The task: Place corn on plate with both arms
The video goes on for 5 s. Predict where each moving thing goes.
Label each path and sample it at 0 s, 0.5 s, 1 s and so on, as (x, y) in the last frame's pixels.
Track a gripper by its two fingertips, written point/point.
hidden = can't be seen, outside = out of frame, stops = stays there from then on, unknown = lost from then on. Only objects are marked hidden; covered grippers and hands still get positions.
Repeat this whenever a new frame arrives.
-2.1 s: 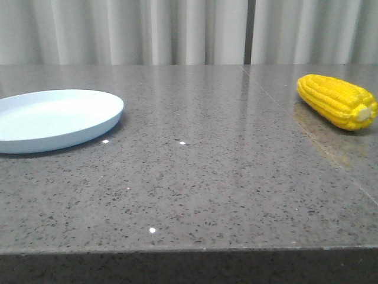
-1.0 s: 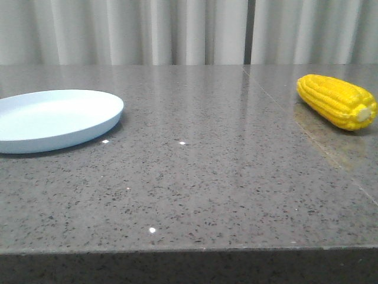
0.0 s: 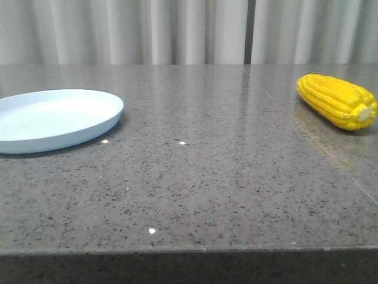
light blue plate: (45, 121) (45, 121) (45, 121) (45, 121) (47, 121) (56, 112) (98, 69) (162, 90) (170, 109) (171, 114) (171, 117)
robot's left gripper: outside outside outside outside outside outside (21, 67)/(22, 67) (104, 82)/(105, 82) (83, 87)/(111, 80) outside outside

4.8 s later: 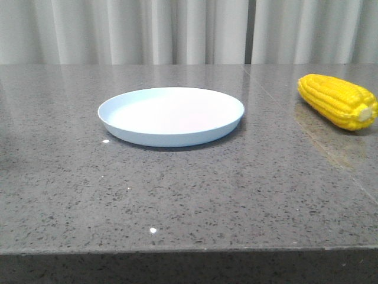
yellow corn cob: (337, 101) (337, 101) (337, 101) (337, 101) (337, 84) (320, 64) (235, 84) (181, 100) (179, 105) stops
robot's right gripper: outside outside outside (369, 38)/outside (309, 104)/(348, 107) (302, 53)/(331, 56) (185, 56)/(217, 62) (163, 99)/(195, 104) (176, 16)/(218, 29) outside outside

